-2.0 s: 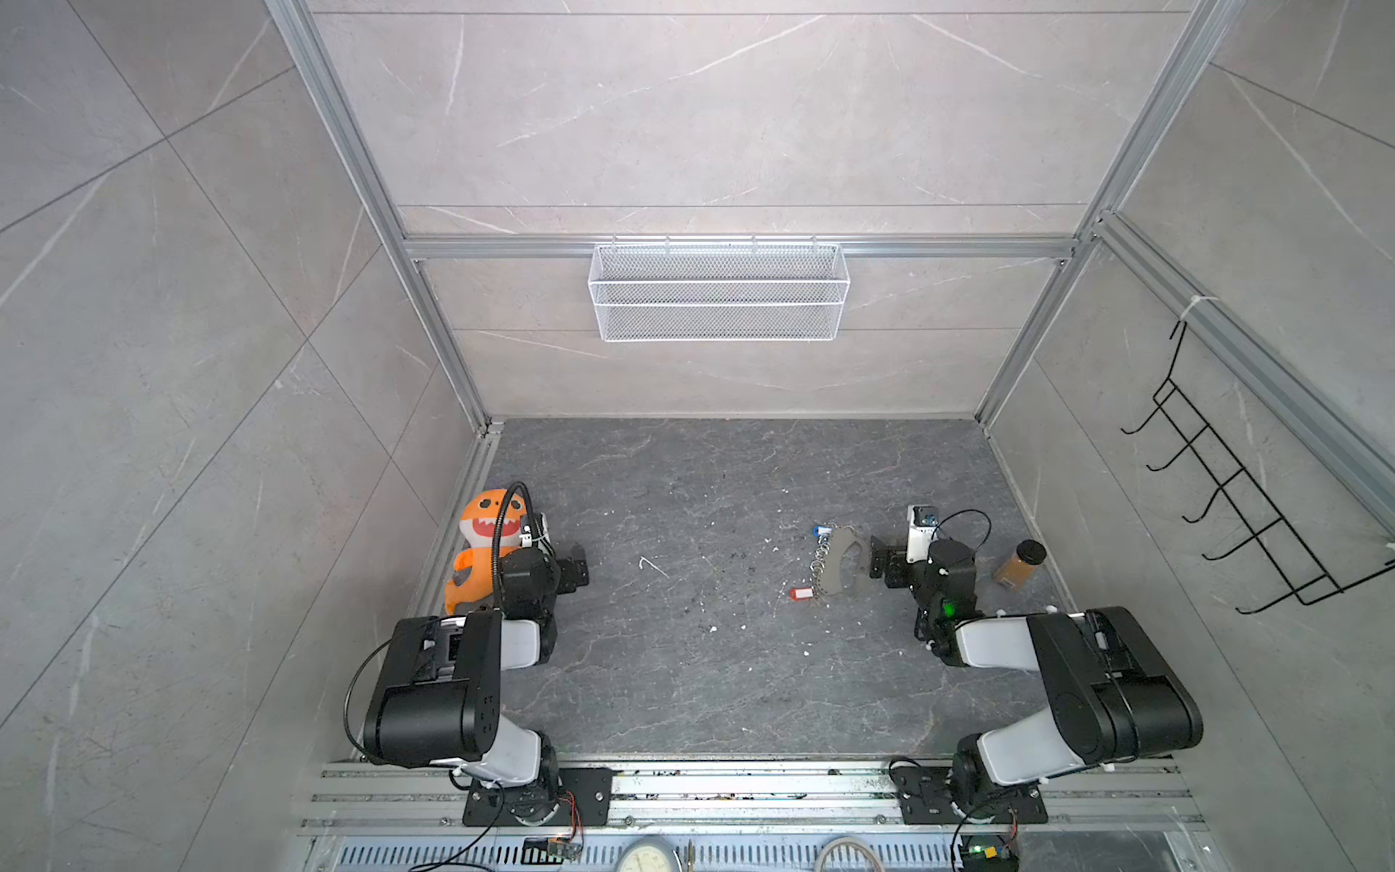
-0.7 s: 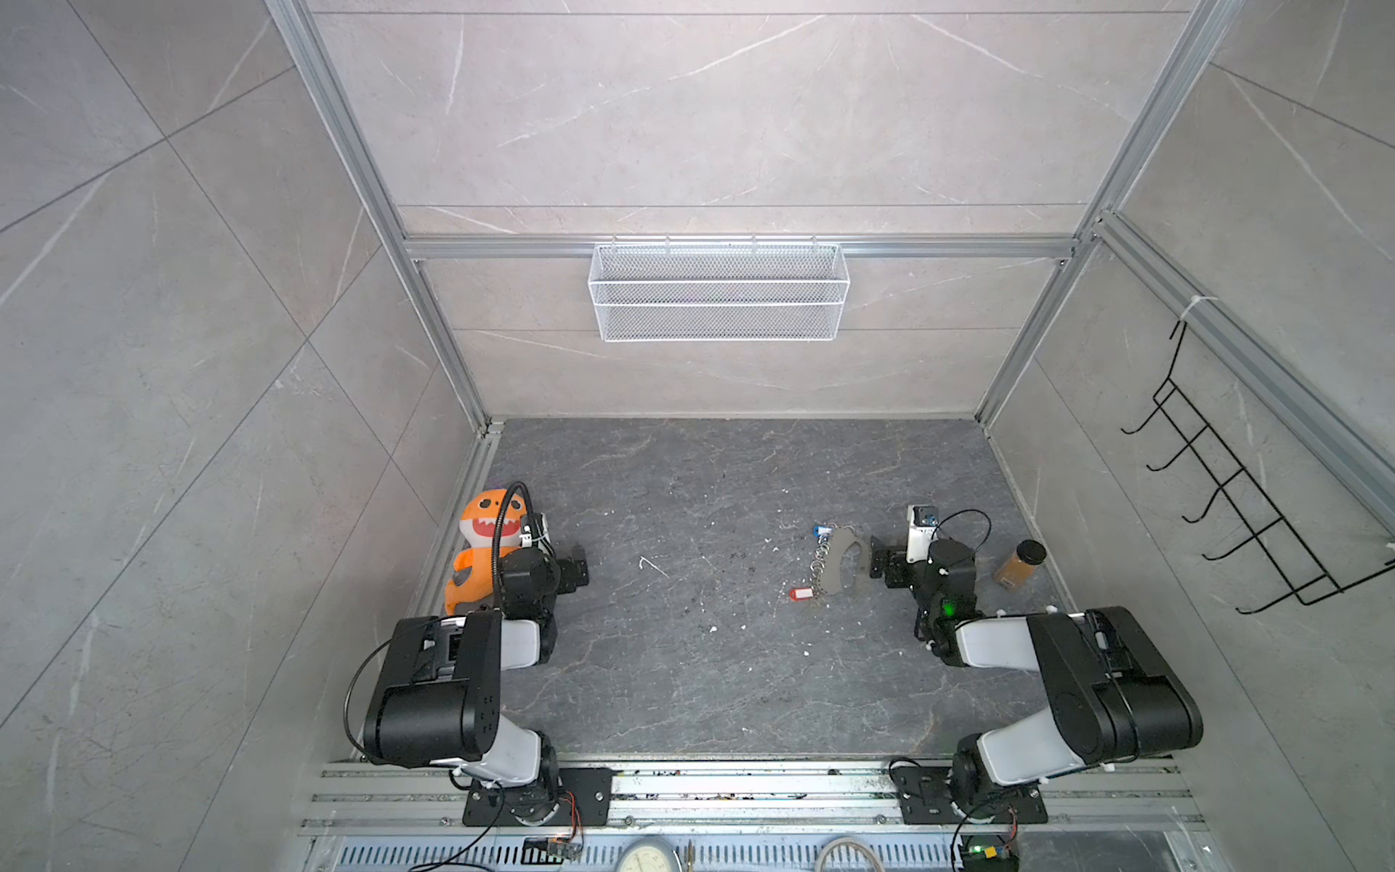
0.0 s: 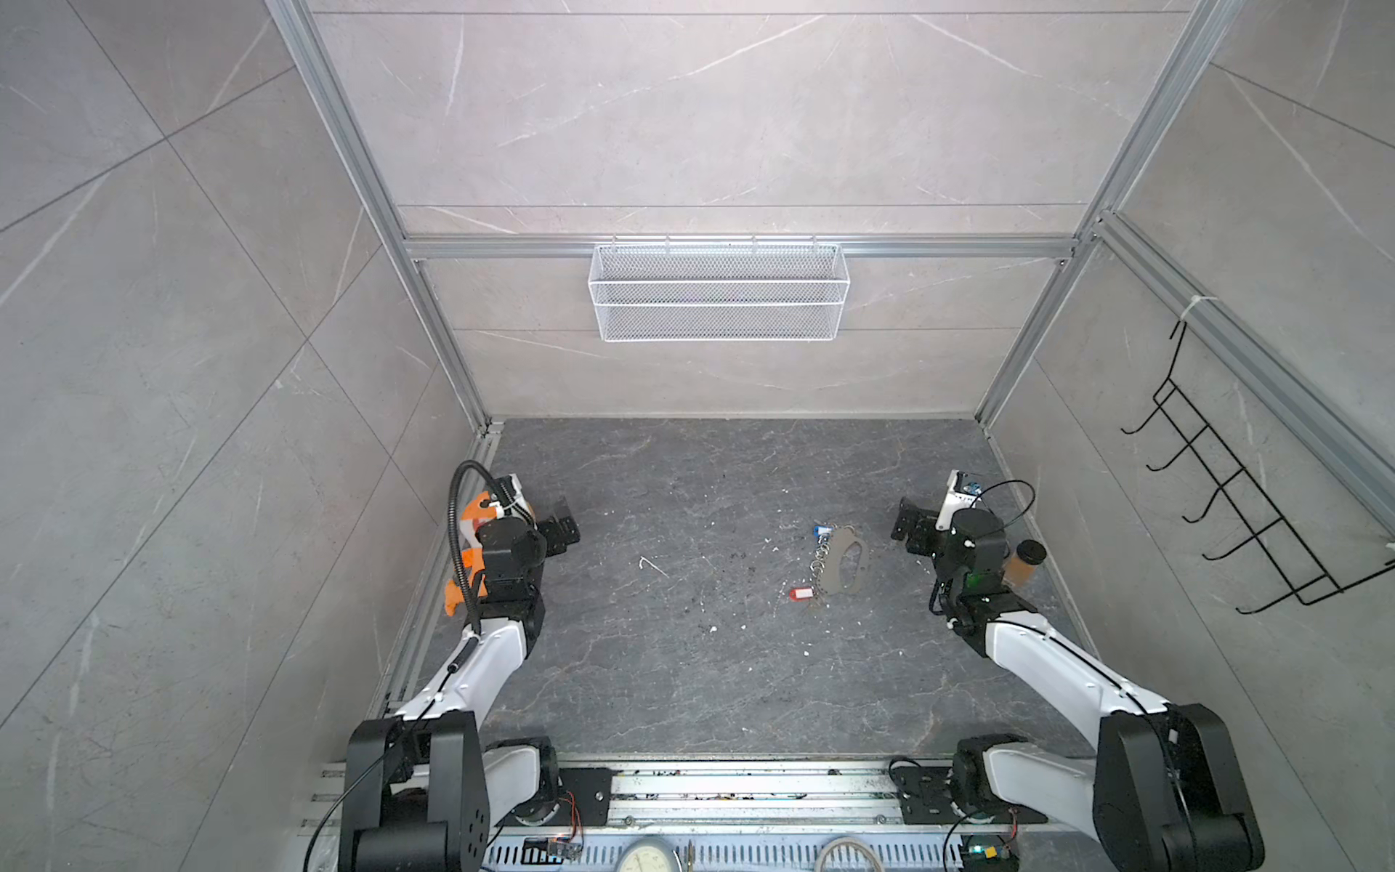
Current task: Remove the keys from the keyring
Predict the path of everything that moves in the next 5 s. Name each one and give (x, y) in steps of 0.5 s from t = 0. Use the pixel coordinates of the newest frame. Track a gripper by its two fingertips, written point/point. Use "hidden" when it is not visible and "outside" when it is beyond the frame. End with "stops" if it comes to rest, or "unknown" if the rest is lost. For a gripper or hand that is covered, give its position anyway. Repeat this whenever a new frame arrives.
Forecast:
large metal keyring with red and blue tagged keys: (833, 562) (833, 562) (833, 562) (833, 562) (833, 562) (833, 562) (833, 562) (833, 562) hidden (731, 582) (707, 609)
robot's left gripper: (507, 514)/(561, 499) (506, 540)/(527, 495) (588, 524)/(610, 494) (644, 564)/(673, 544) (644, 570)/(675, 551) (643, 571)/(675, 553) (641, 574)/(673, 555) (640, 573)/(672, 555) (645, 561)/(678, 546) (679, 543)/(691, 543) (708, 552)/(718, 561)
robot's right gripper: (903, 501)/(958, 511) (894, 502)/(933, 527) (852, 534)/(874, 544) (814, 579)/(831, 581) (806, 580)/(822, 577) (807, 583)/(818, 580) (807, 585)/(816, 583) (815, 578)/(815, 578) (799, 560)/(799, 560) (753, 575)/(753, 575) (734, 595)/(734, 595)

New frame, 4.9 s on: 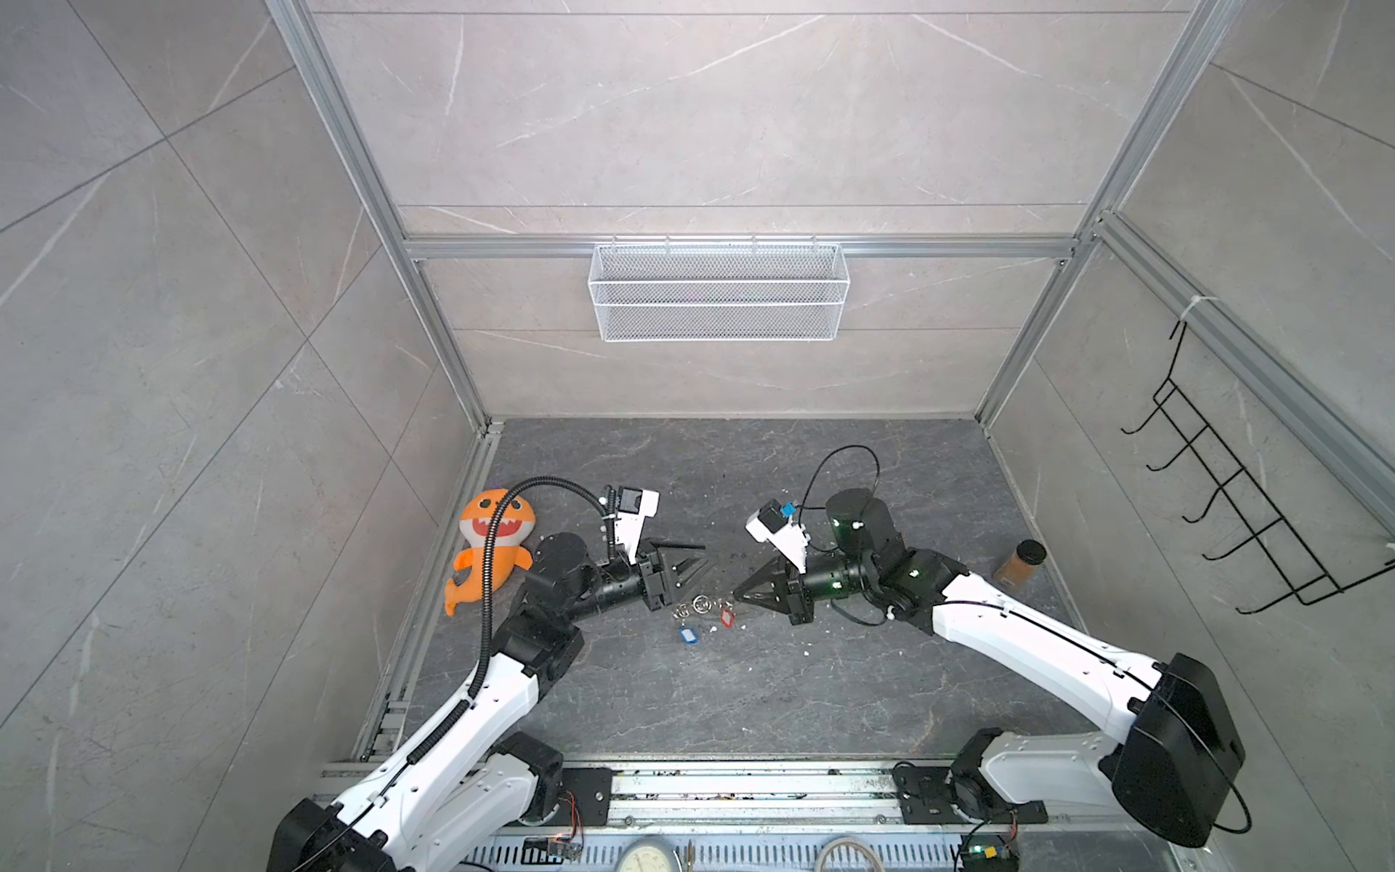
large metal keyring with red and blue tagged keys: (706, 613) (713, 589) (713, 591) (713, 595) (719, 600) (739, 591) (735, 599) stops
robot's left gripper: (706, 550)/(716, 558) (721, 573)/(732, 589) (710, 564)/(726, 584) (722, 571)/(735, 591) (727, 576)/(737, 591) (731, 573)/(744, 588) (701, 569)/(711, 580) (713, 578)/(720, 586) (722, 578)/(726, 585) stops
robot's right gripper: (735, 595)/(735, 595) (744, 574)/(744, 574) (746, 575)/(746, 575) (742, 572)/(742, 572) (740, 560)/(740, 560) (738, 549)/(738, 549) (738, 562)/(738, 562) (736, 572)/(736, 572) stops

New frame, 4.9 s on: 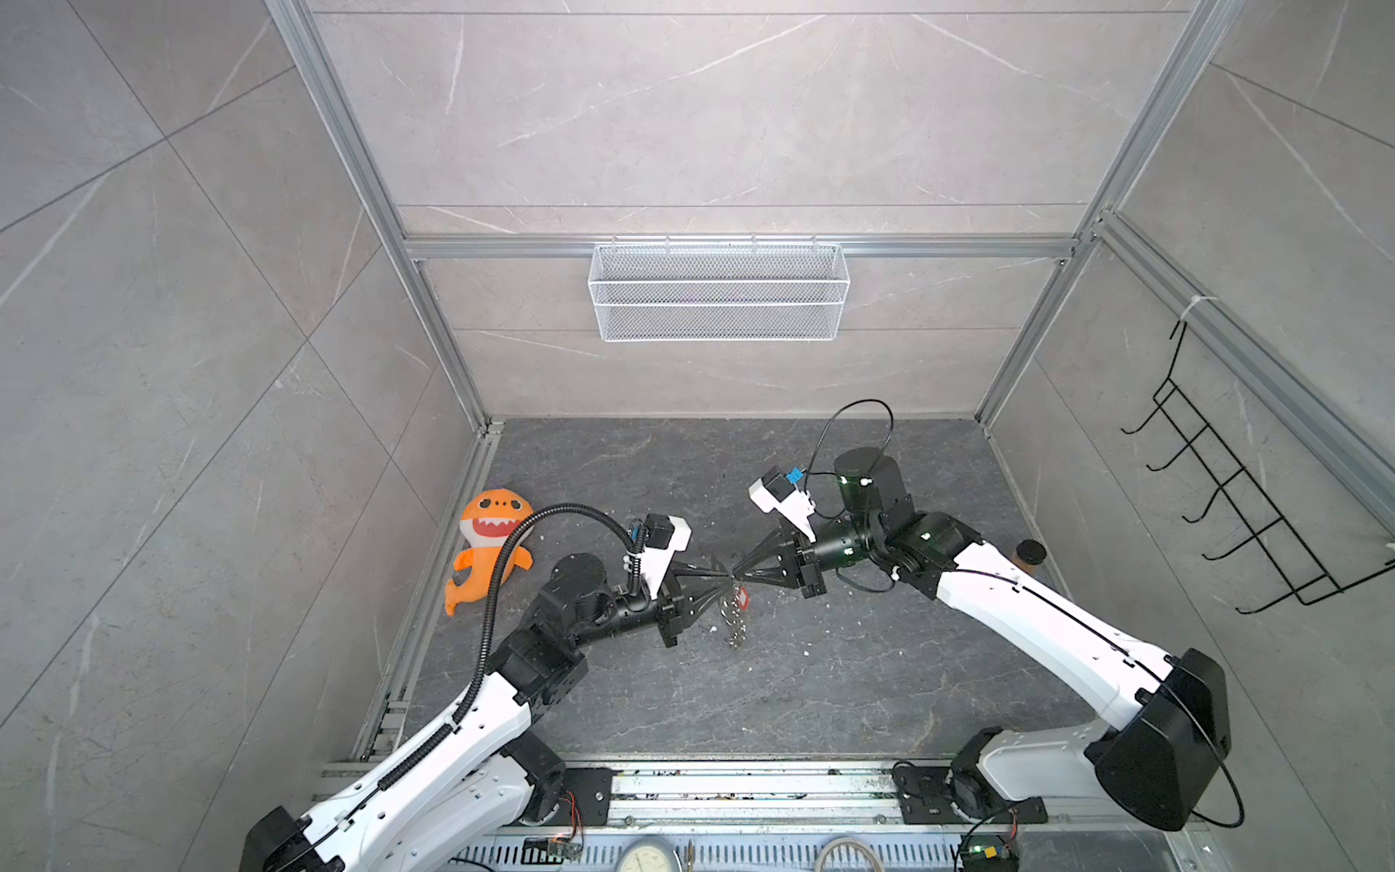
large metal keyring with red and blue tagged keys: (732, 602) (731, 601) (729, 600) (728, 599) (730, 604) (728, 610) (730, 613) (731, 623) (747, 633) (746, 625) (749, 636)
robot's right gripper: (734, 575)/(734, 575) (734, 568)/(734, 568) (741, 550)/(743, 537) (753, 545)/(758, 532) (736, 589)/(733, 575) (733, 586)/(732, 576) (732, 584)/(731, 578) (731, 582)/(731, 582) (751, 586)/(751, 586) stops

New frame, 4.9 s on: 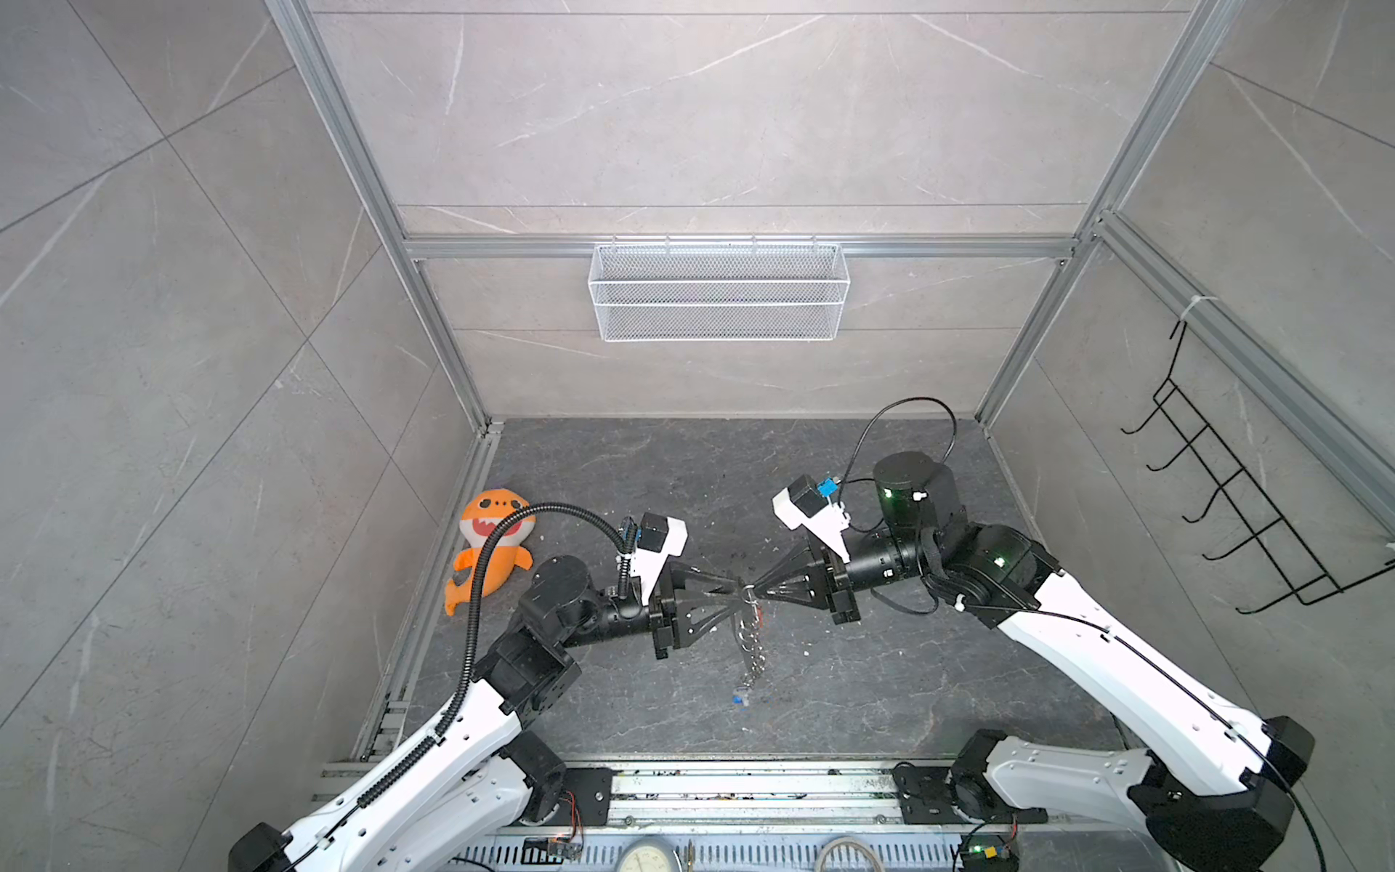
large metal keyring with red and blue tagged keys: (750, 637) (745, 632) (744, 626) (740, 622) (732, 616) (724, 610) (723, 610) (738, 627) (752, 640) (750, 641) (737, 621)
robot's left gripper: (735, 587)/(740, 604) (734, 589)/(738, 605) (740, 590)/(742, 598) (740, 591)/(741, 591) (722, 569)/(722, 570) (720, 567)/(720, 568) (715, 566)/(718, 575) (713, 581)/(719, 601) (732, 597)/(736, 611) (737, 602)/(738, 609) (732, 592)/(732, 593)
robot's right gripper: (755, 591)/(755, 591) (752, 592)/(752, 592) (748, 593)/(748, 593) (746, 590)/(746, 584) (742, 565)/(741, 554) (729, 568)/(728, 563) (725, 571)/(725, 571) (748, 588)/(748, 588) (751, 600)/(751, 600) (746, 601)/(746, 601) (746, 599)/(747, 580)

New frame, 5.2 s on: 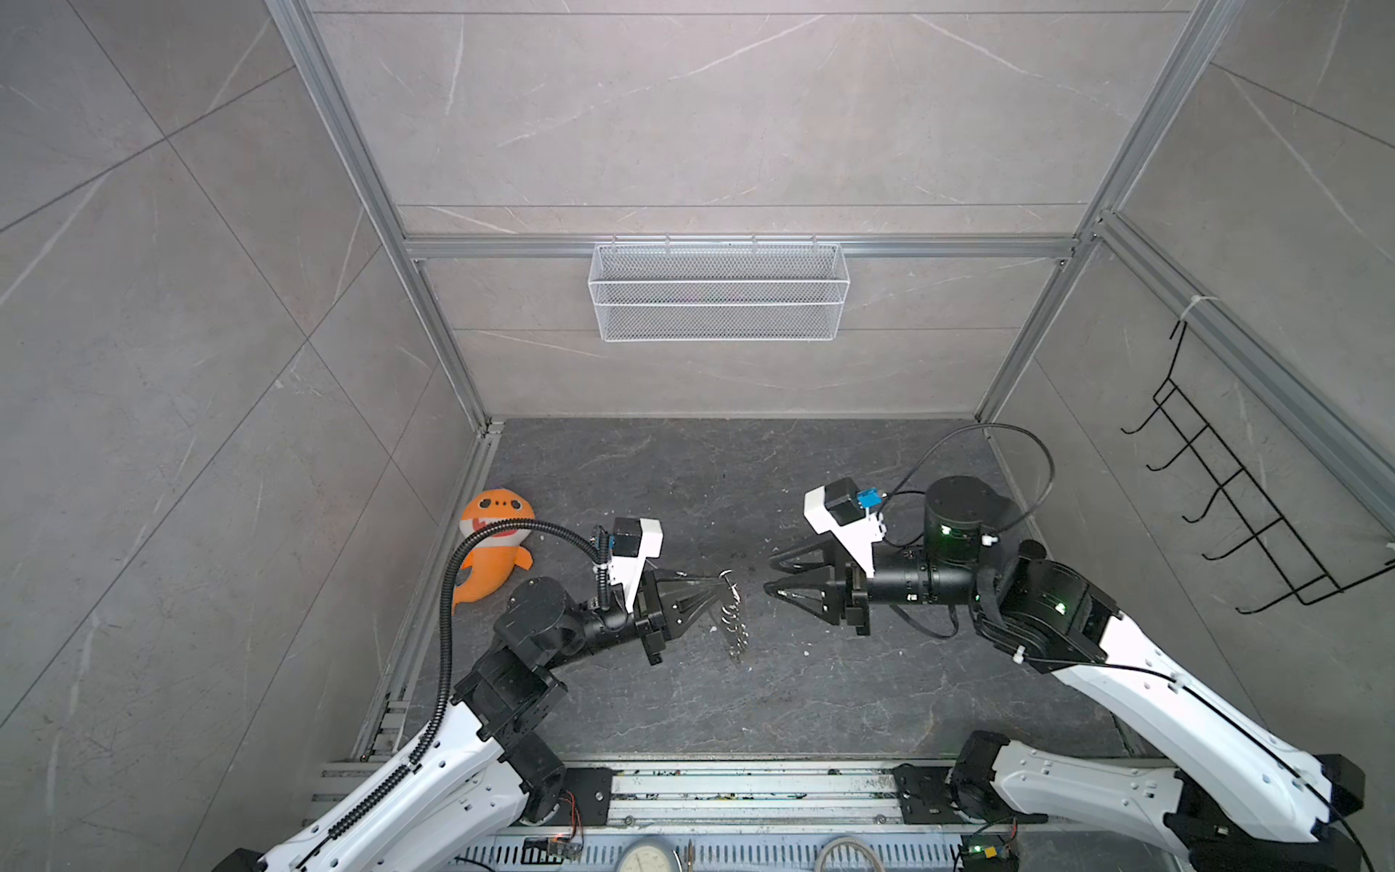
robot's right gripper: (764, 587)/(766, 564) (743, 564)/(749, 545) (726, 562)/(729, 546) (722, 569)/(724, 552) (736, 586)/(741, 566) (734, 596)/(741, 572) (733, 609)/(740, 582) (719, 622)/(731, 588) (715, 608)/(731, 574) (712, 600)/(727, 570) (721, 590)/(728, 576)

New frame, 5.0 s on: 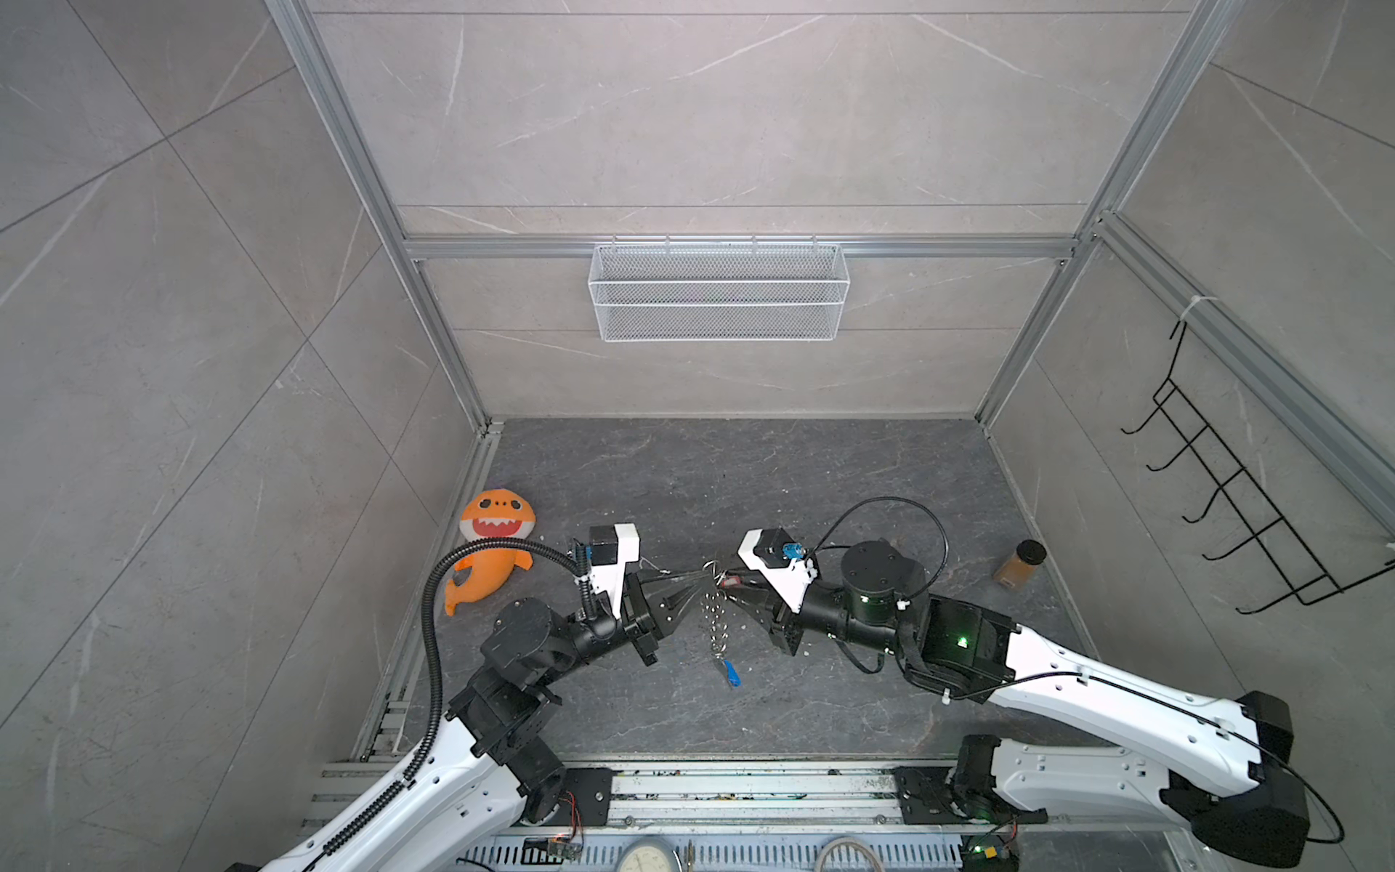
large metal keyring with red and blue tagged keys: (715, 617) (717, 604) (721, 610) (718, 610) (717, 610) (715, 612) (720, 614) (728, 625) (735, 634) (743, 645) (754, 643)
robot's left gripper: (709, 575)/(710, 576) (708, 575)/(708, 576) (704, 579)/(704, 579) (703, 577)/(703, 578) (701, 579)/(702, 579) (699, 581)/(700, 582) (707, 587)/(707, 588) (722, 601)/(722, 602) (727, 609)/(727, 610) (728, 617)/(728, 618) (728, 621)/(728, 622)

